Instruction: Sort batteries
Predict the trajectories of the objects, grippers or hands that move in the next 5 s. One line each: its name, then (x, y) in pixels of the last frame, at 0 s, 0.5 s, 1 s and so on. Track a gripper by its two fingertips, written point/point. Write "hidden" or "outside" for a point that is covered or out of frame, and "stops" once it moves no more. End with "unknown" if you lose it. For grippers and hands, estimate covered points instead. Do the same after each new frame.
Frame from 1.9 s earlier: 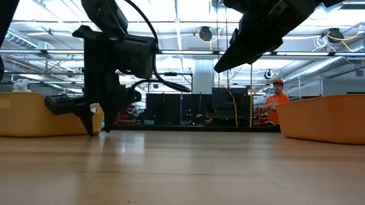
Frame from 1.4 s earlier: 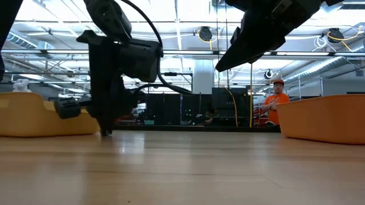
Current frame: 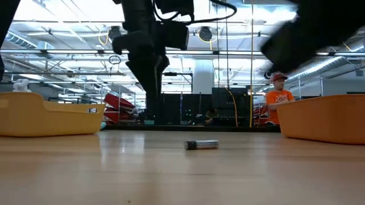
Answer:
black and silver battery: (201, 145) (252, 158) (229, 149) (219, 145) (211, 142) (206, 137) (192, 107) (98, 75) hidden hidden hidden
robot's left gripper: (158, 98)/(155, 99) (168, 111)/(164, 110) (180, 107)/(176, 103) (202, 105)/(205, 98) (217, 127)/(222, 127) (207, 149)/(209, 153) (199, 100)/(199, 100) (105, 80)/(104, 80) (69, 100)/(68, 102) (63, 100)/(61, 107) (77, 104)/(76, 111)
robot's right gripper: (261, 62)/(255, 69) (263, 180)/(255, 179) (234, 162)/(231, 162) (270, 120)/(267, 121) (269, 124)/(267, 125) (272, 120)/(270, 121) (273, 121)/(270, 121) (278, 128)/(274, 127) (275, 124)/(272, 123) (272, 117)/(268, 118) (278, 104)/(273, 107)

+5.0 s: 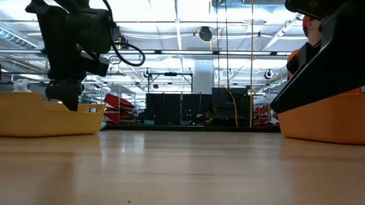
yellow plastic basket: (49, 116) (62, 116) (73, 116) (74, 116) (74, 116) (74, 116) (74, 116) (79, 116) (83, 116) stops
robot's left gripper: (77, 104)/(76, 111) (70, 119)/(64, 126) (88, 123)/(82, 128) (88, 107)/(85, 111) (103, 96)/(103, 96) (103, 97)/(103, 95) (119, 113)/(123, 115) (132, 109)/(136, 112) (132, 105)/(135, 108) (105, 104)/(105, 107) (120, 81)/(121, 84)
robot's right gripper: (278, 104)/(273, 107) (277, 102)/(272, 105) (269, 92)/(264, 95) (259, 45)/(256, 49) (253, 47)/(252, 49) (270, 43)/(269, 46) (264, 41)/(263, 44) (264, 41)/(263, 44) (256, 51)/(256, 53) (241, 46)/(240, 49) (243, 50)/(242, 53)

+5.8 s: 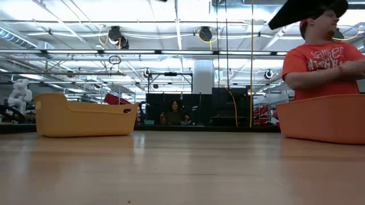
robot's left gripper: (168, 1)/outside (148, 24)/(153, 19) (119, 46)/(120, 38) (100, 66)/(97, 57) (89, 69)/(80, 59) (87, 84)/(76, 80) (83, 89)/(73, 87) (75, 110)/(65, 114) (78, 97)/(68, 98) (85, 61)/(78, 53) (90, 50)/(86, 40)
robot's right gripper: (271, 26)/(272, 28) (272, 36)/(272, 37) (279, 54)/(279, 54) (286, 52)/(286, 52) (287, 48)/(287, 48) (286, 55)/(286, 55) stops

